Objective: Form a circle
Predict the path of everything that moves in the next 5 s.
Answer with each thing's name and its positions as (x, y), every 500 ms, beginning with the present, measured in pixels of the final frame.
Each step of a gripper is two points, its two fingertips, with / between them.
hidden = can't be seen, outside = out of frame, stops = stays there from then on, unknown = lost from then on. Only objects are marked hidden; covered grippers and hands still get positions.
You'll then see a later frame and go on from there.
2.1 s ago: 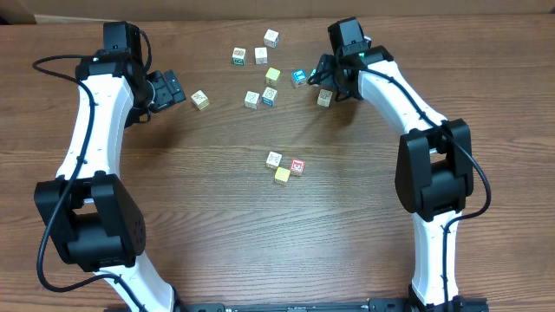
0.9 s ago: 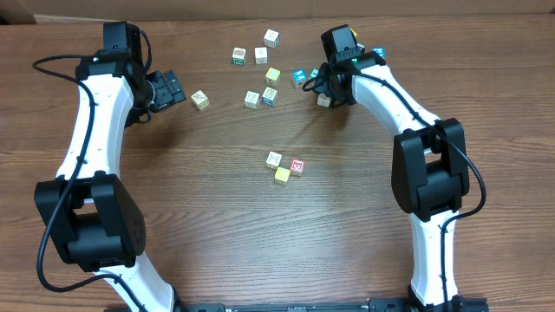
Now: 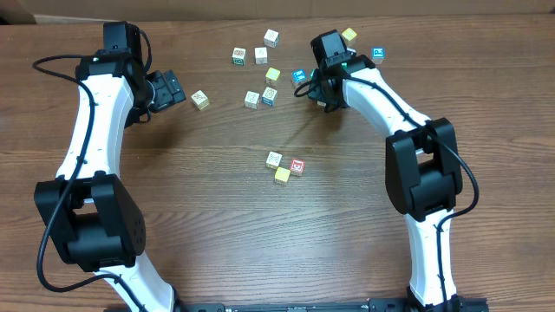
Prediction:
white wooden picture block: (324, 98) (324, 100) (317, 114) (306, 129) (304, 140) (309, 147) (310, 148) (309, 148) (299, 147) stops
robot's right gripper: (319, 90)/(336, 95) (325, 95)/(331, 97) (330, 103)/(337, 105) (304, 115)/(315, 118) (293, 127)/(311, 129) (309, 136)/(331, 139) (333, 145)/(352, 149) (322, 150)/(340, 155) (310, 143)/(329, 148) (308, 140)/(326, 145) (305, 138)/(324, 142)

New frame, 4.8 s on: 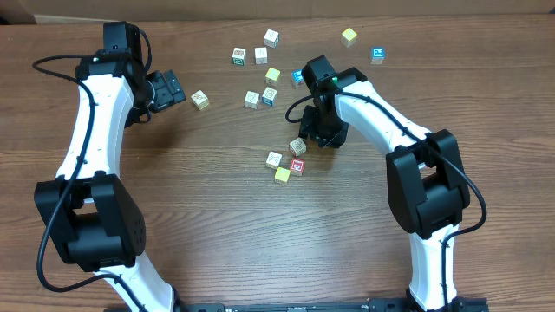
robot's right gripper: (306, 139)/(325, 143) (305, 138)/(324, 142) (301, 137)/(320, 141) (298, 139)/(317, 142) (309, 135)/(330, 139) (318, 146)/(333, 149) (310, 147)/(325, 150) (304, 149)/(319, 151) stops

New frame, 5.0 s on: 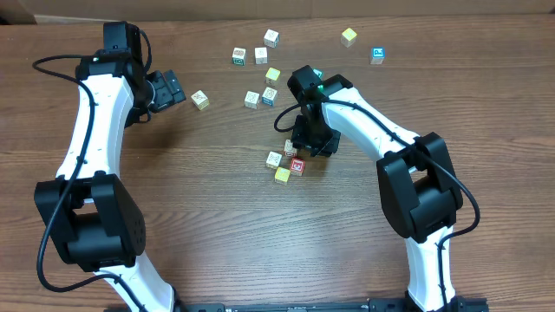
robot's right gripper: (302, 149)/(318, 153) (301, 149)/(317, 153) (307, 136)/(323, 140) (302, 130)/(318, 134) (299, 135)/(314, 139) (297, 133)/(314, 138) (298, 136)/(315, 140) (296, 136)/(313, 140) (297, 139)/(314, 143) stops

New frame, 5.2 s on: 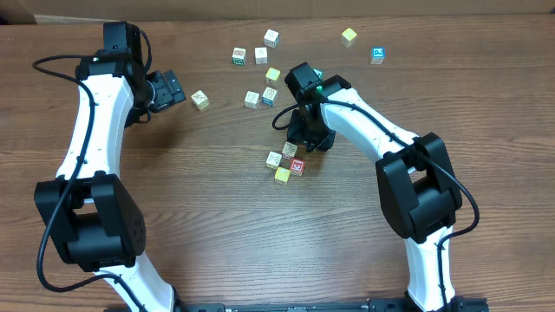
robot's right gripper: (296, 141)/(313, 146) (296, 137)/(314, 141) (289, 133)/(309, 137) (284, 141)/(305, 144) (283, 146)/(304, 149) (285, 148)/(307, 151) (286, 148)/(308, 151) (284, 143)/(303, 146) stops

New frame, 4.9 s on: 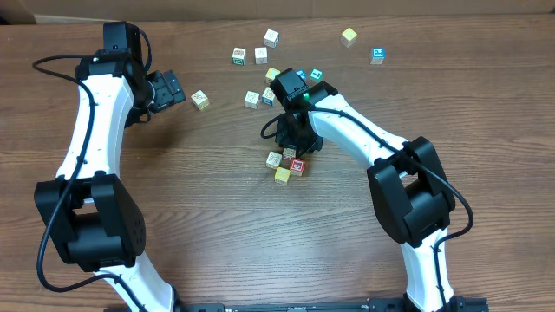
robot's right gripper: (288, 144)/(299, 146) (287, 145)/(299, 147) (287, 145)/(299, 147) (286, 145)/(300, 148) (282, 135)/(303, 139) (318, 114)/(340, 121) (344, 101)/(379, 115) stops

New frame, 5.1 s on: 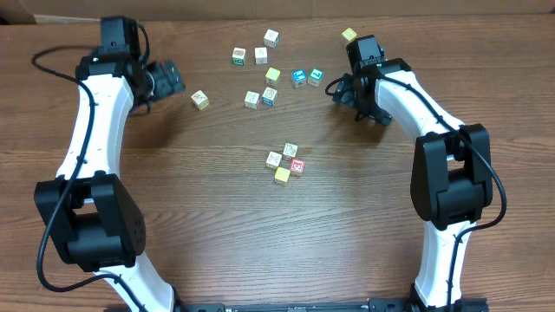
robot's left gripper: (140, 103)/(177, 84) (164, 109)/(200, 102) (163, 121)/(200, 117) (170, 167)/(207, 166) (172, 186)/(209, 186) (172, 197)/(209, 196) (157, 201)/(198, 198) (148, 183)/(195, 185) stops

